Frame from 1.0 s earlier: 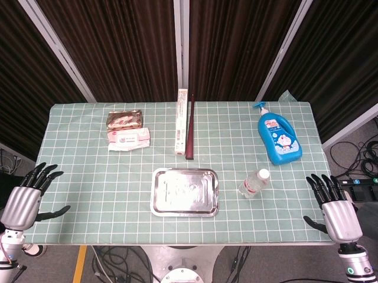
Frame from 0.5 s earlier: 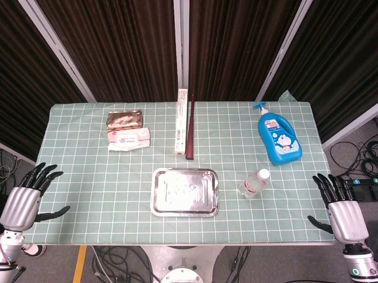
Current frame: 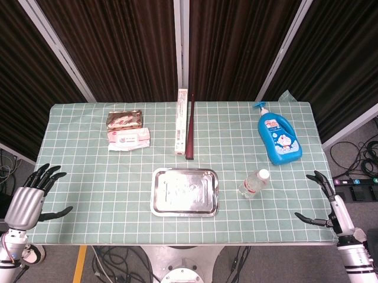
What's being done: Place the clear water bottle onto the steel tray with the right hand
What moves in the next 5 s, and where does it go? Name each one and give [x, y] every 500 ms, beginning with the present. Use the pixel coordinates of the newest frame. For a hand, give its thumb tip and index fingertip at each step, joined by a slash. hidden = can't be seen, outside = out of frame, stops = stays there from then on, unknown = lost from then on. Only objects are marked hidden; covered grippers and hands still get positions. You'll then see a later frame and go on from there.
clear water bottle: [253, 184] [253, 184] [253, 184] [254, 183] [250, 178] [238, 166] [257, 161] [245, 163] [238, 165] [233, 168] [209, 175]
right hand: [295, 213]/[306, 176] [269, 204]/[274, 169] [251, 197]/[252, 164] [244, 192]/[245, 168] [239, 183]/[241, 168] [226, 173]/[229, 157] [245, 169]/[247, 155] [232, 172]/[234, 157] [225, 175]/[228, 159] [221, 177]/[222, 161] [198, 185]/[199, 168]

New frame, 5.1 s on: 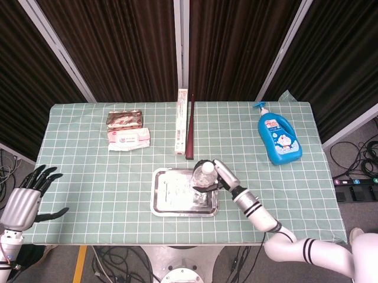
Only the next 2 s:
clear water bottle: [204, 176] [194, 186] [193, 190] stops
right hand: [193, 187]/[194, 170] [185, 197]/[184, 178] [192, 204]/[183, 174] [232, 203]/[221, 163] [293, 199]/[286, 159]

